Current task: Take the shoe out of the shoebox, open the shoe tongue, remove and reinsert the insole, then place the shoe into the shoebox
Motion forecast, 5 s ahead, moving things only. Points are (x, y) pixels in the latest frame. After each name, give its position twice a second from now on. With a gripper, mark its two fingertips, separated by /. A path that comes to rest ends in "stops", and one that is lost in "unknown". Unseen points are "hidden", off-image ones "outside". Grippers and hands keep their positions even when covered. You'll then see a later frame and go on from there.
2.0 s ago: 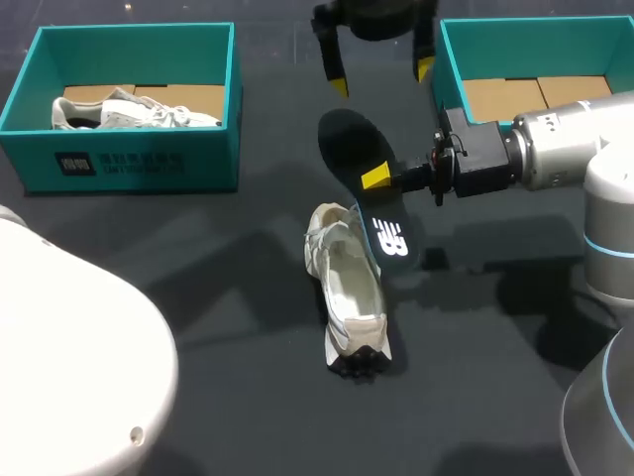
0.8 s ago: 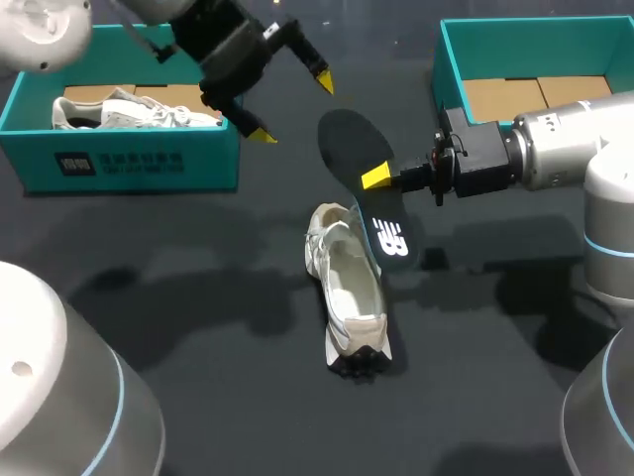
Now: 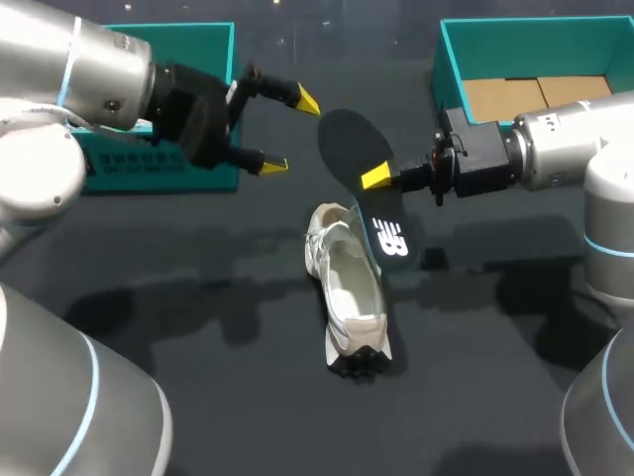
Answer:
black insole with blue underside: (368, 186) (368, 186) (367, 185) (361, 196) (358, 197) (356, 199) (357, 199) (348, 203) (331, 210) (317, 220) (314, 231)
robot's left gripper: (315, 115)/(287, 164) (317, 133)/(303, 180) (323, 143)/(319, 189) (347, 162)/(343, 186) (353, 169)/(350, 184) (354, 174)/(352, 183) (355, 178)/(354, 180) (354, 176)/(354, 178) (330, 188)/(330, 191) (307, 201)/(306, 204) (322, 221)/(322, 224)
robot's right gripper: (362, 185)/(362, 187) (362, 185)/(362, 187) (361, 184)/(362, 186) (355, 193)/(355, 195) (352, 193)/(352, 195) (350, 194)/(350, 196) (350, 196)/(350, 198) (359, 194)/(360, 211) (382, 187)/(381, 217) (397, 208)/(394, 214) (428, 237)/(421, 225)

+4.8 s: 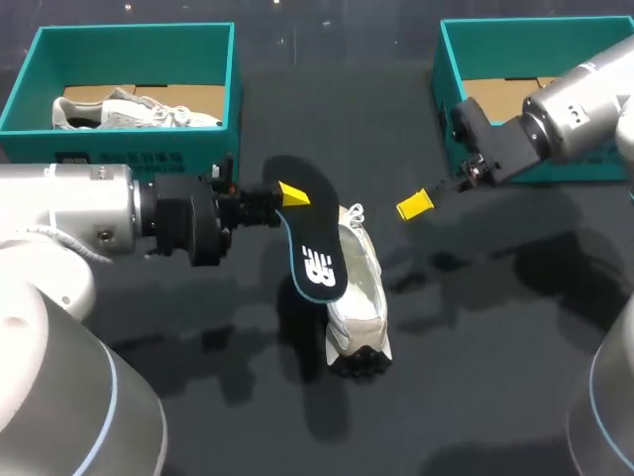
black insole with blue underside: (309, 225) (321, 239) (325, 251) (326, 259) (329, 264) (342, 273) (353, 279) (359, 277) (367, 275) (371, 280) (374, 285)
robot's left gripper: (307, 205)/(307, 208) (319, 225)/(319, 229) (331, 259)/(330, 263) (324, 268)/(324, 272) (328, 287)/(327, 291) (339, 292)/(339, 296) (355, 289)/(355, 293) (362, 289)/(362, 293) (369, 286)/(369, 290) (373, 289)/(373, 293) (377, 293)/(377, 297)
robot's right gripper: (403, 216)/(400, 215) (447, 248)/(436, 229) (457, 286)/(439, 254) (458, 298)/(441, 262) (443, 323)/(425, 276) (439, 336)/(422, 290) (422, 338)/(407, 293) (408, 327)/(401, 283) (404, 334)/(398, 289) stops

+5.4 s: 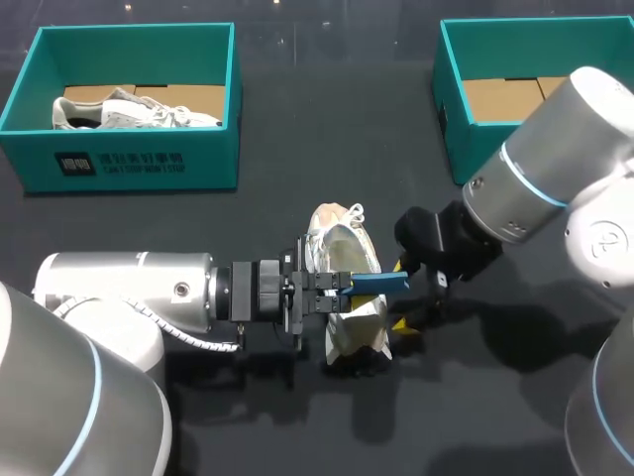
black insole with blue underside: (374, 285) (372, 288) (371, 290) (371, 286) (369, 285) (365, 286) (360, 288) (358, 286) (357, 285) (356, 289) (357, 290)
robot's left gripper: (377, 293)/(377, 297) (376, 298)/(376, 302) (375, 298)/(375, 302) (376, 293)/(376, 297) (373, 291)/(373, 295) (365, 297)/(365, 300) (363, 296)/(363, 299) (357, 292)/(357, 295) (358, 292)/(358, 296) (360, 283)/(361, 299) (367, 284)/(367, 306)

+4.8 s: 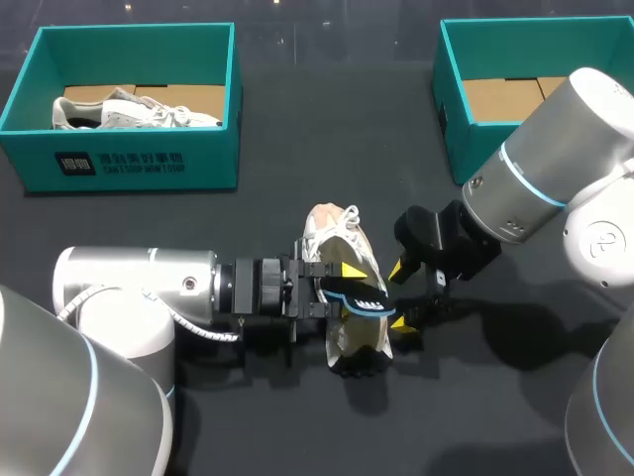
black insole with blue underside: (356, 292) (360, 288) (355, 281) (355, 276) stops
robot's left gripper: (365, 283)/(366, 304) (369, 292)/(369, 300) (361, 293)/(361, 297) (364, 290)/(364, 293) (371, 282)/(371, 302) (364, 298)/(364, 302) (367, 288)/(367, 292) (372, 285)/(373, 298) (364, 293)/(364, 297) (371, 279)/(372, 296) (364, 298)/(364, 301)

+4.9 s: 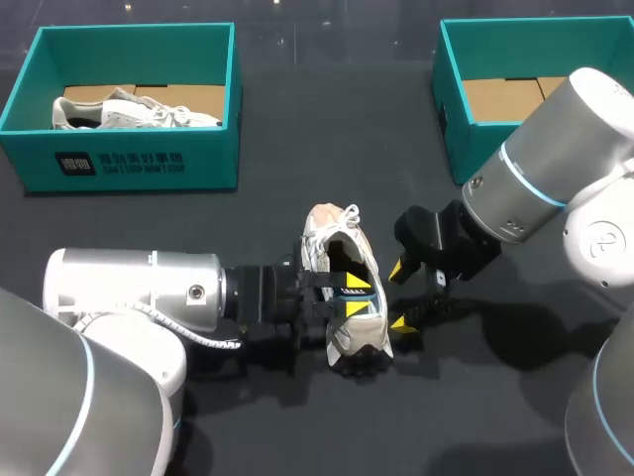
robot's left gripper: (368, 290)/(367, 304) (364, 294)/(364, 297) (368, 283)/(368, 302) (358, 282)/(355, 302) (333, 275)/(326, 294) (302, 257)/(290, 272) (265, 243)/(265, 243) (276, 246)/(276, 246) (293, 253)/(293, 253) (327, 277)/(327, 277) (341, 288)/(341, 288)
robot's right gripper: (396, 332)/(393, 288) (396, 332)/(393, 288) (396, 332)/(393, 288) (396, 332)/(393, 288) (423, 321)/(421, 278) (444, 318)/(439, 277) (474, 309)/(473, 268) (491, 311)/(493, 269) (509, 306)/(510, 264) stops

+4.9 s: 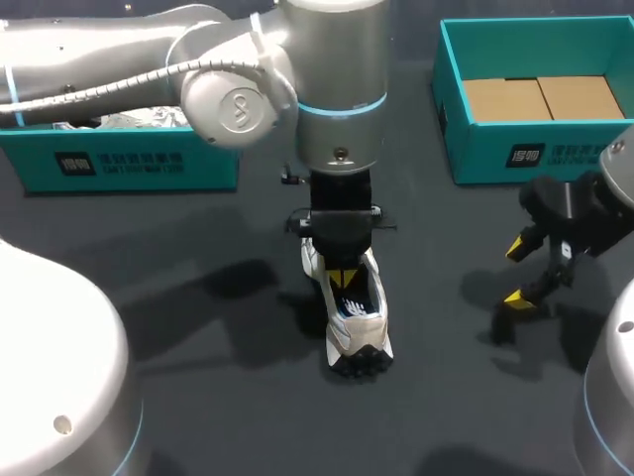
robot's left gripper: (341, 283)/(341, 283) (336, 305)/(336, 305) (341, 320)/(340, 320) (328, 314)/(328, 314) (337, 324)/(337, 324) (347, 322)/(347, 322) (349, 327)/(349, 327) (348, 334)/(348, 334) (359, 324)/(359, 324) (345, 291)/(344, 291) (359, 294)/(345, 296)

